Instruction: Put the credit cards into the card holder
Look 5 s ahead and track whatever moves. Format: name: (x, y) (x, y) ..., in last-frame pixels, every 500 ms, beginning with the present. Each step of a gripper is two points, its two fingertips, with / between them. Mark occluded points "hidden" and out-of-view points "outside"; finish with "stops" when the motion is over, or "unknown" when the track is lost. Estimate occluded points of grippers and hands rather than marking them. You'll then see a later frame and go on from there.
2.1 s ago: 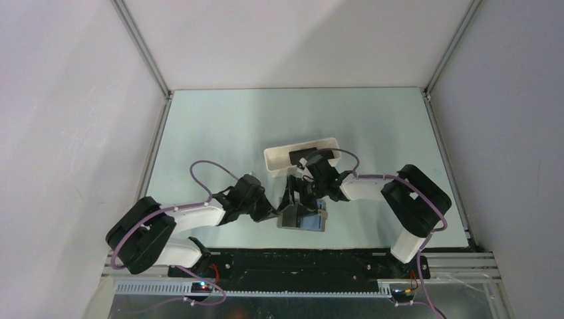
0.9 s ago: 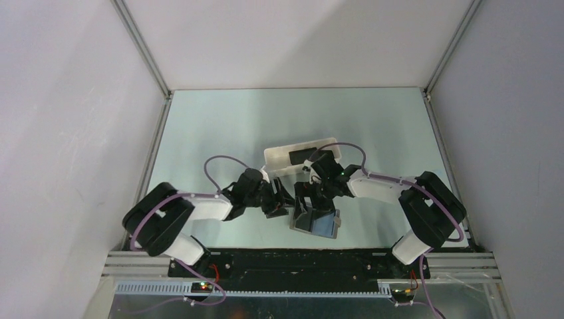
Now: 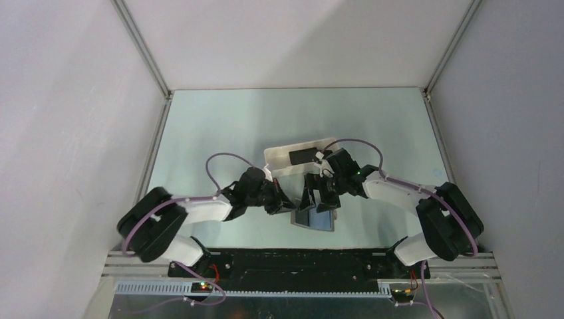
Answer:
taupe card holder: (314, 217) (290, 212) (290, 211) (298, 212) (299, 212) (301, 211) stops
robot's left gripper: (297, 208)/(297, 208) (275, 204)/(275, 204) (277, 202)/(277, 202) (288, 203)/(288, 203) (286, 203)/(289, 203) (297, 206)/(313, 204) (305, 213)/(315, 209) (306, 211)/(306, 211) (303, 210)/(309, 208) (295, 209)/(296, 209) (302, 210)/(302, 210)
robot's right gripper: (299, 210)/(316, 211) (307, 210)/(325, 209) (308, 211)/(324, 209) (306, 211)/(319, 210) (317, 212)/(317, 212) (315, 207)/(315, 207) (316, 207)/(316, 207) (310, 205)/(316, 207) (305, 200)/(317, 204) stops

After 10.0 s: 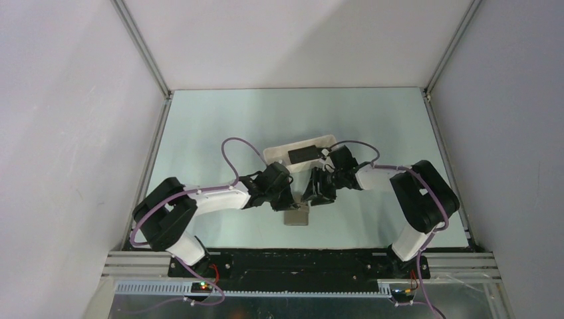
robot's left gripper: (296, 206)/(296, 206) (296, 206)/(296, 206) (293, 205)/(293, 205) (287, 209)/(297, 206) (275, 212)/(281, 209) (287, 207)/(287, 207) (289, 207)/(289, 207) stops

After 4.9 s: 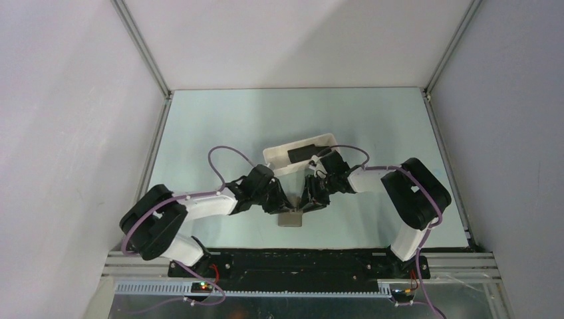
robot's left gripper: (290, 209)/(293, 207) (290, 210)/(290, 210) (289, 210)/(292, 209) (291, 210)/(291, 210) (290, 207)/(290, 207) (288, 205)/(288, 205) (288, 205)/(288, 205) (286, 205)/(286, 205) (282, 206)/(282, 206) stops
robot's right gripper: (298, 210)/(303, 211) (298, 209)/(303, 211) (298, 210)/(303, 211) (297, 210)/(302, 211) (294, 208)/(303, 210) (294, 208)/(303, 211) (292, 208)/(299, 210) (288, 208)/(297, 211) (289, 206)/(300, 208) (286, 205)/(298, 206) (284, 207)/(295, 208)

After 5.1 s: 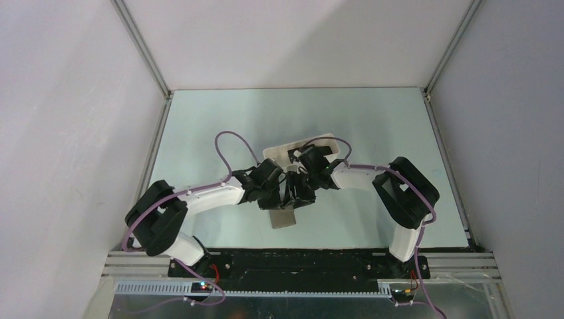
robot's right gripper: (284, 208)/(295, 209) (285, 207)/(296, 208) (287, 209)/(296, 209) (287, 210)/(295, 209) (288, 210)/(295, 210) (286, 210)/(300, 207) (296, 207)/(308, 210) (291, 213)/(298, 217) (305, 215)/(305, 215) (293, 207)/(293, 207) (288, 211)/(288, 211)

